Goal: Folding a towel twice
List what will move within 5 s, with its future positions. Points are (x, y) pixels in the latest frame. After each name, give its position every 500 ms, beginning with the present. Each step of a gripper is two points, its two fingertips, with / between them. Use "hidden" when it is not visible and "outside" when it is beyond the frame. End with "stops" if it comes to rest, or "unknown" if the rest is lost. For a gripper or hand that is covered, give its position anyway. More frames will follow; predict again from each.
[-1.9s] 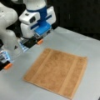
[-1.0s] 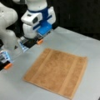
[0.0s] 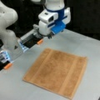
gripper: (51, 37)/(61, 31) (52, 38)/(63, 32) (59, 38)/(70, 34) (63, 39)/(75, 36) (69, 43)/(80, 40) (73, 44)/(84, 42) (76, 49)/(87, 47) (80, 52)/(91, 50) (81, 55)/(92, 53) (80, 57)/(91, 56) (80, 58)/(91, 56)

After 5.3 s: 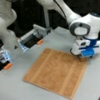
brown towel: (57, 72) (57, 72) (57, 72) (57, 72) (55, 72) (53, 72) (52, 72) (50, 72) (50, 72) (48, 71) (46, 69)
gripper: (80, 58)/(91, 57) (81, 59)/(90, 57) (85, 59)/(88, 58) (87, 59)/(87, 58) (82, 53)/(83, 52) (68, 50)/(69, 50) (55, 54)/(55, 53) (55, 49)/(55, 48) (55, 48)/(55, 48) (52, 46)/(53, 46) (48, 45)/(49, 44)

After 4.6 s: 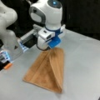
brown towel: (47, 71) (46, 69) (45, 68) stops
gripper: (52, 46)/(52, 46) (48, 44)/(48, 44) (47, 43)/(48, 43) (48, 42)/(48, 42) (48, 43)/(48, 43) (48, 43)/(48, 43) (46, 44)/(49, 43) (43, 44)/(52, 40) (44, 40)/(55, 35) (52, 43)/(63, 38) (57, 46)/(68, 42)

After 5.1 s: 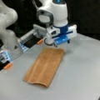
gripper: (57, 46)/(68, 43) (57, 47)/(67, 44) (57, 48)/(67, 45) (56, 52)/(66, 49) (58, 52)/(67, 50) (57, 52)/(67, 49) (56, 52)/(65, 50) (56, 53)/(65, 51) (58, 53)/(64, 52) (61, 52)/(61, 52) (60, 49)/(60, 49)

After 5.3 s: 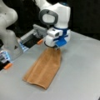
brown towel: (44, 69) (43, 71) (42, 72) (40, 73) (40, 73) (40, 74) (40, 74) (40, 75) stops
gripper: (57, 49)/(58, 49) (51, 51)/(52, 51) (44, 53)/(45, 53) (40, 59)/(41, 59) (40, 65)/(40, 65) (44, 72)/(44, 72) (46, 75)/(46, 74) (46, 78)/(46, 77) (45, 79)/(45, 79) (46, 79)/(46, 78) (45, 83)/(46, 76)

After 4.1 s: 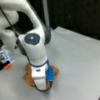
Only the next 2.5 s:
gripper: (45, 79)/(45, 79) (46, 79)/(46, 78) (45, 84)/(46, 74) (40, 83)/(42, 71) (34, 76)/(38, 64) (34, 66)/(40, 55)

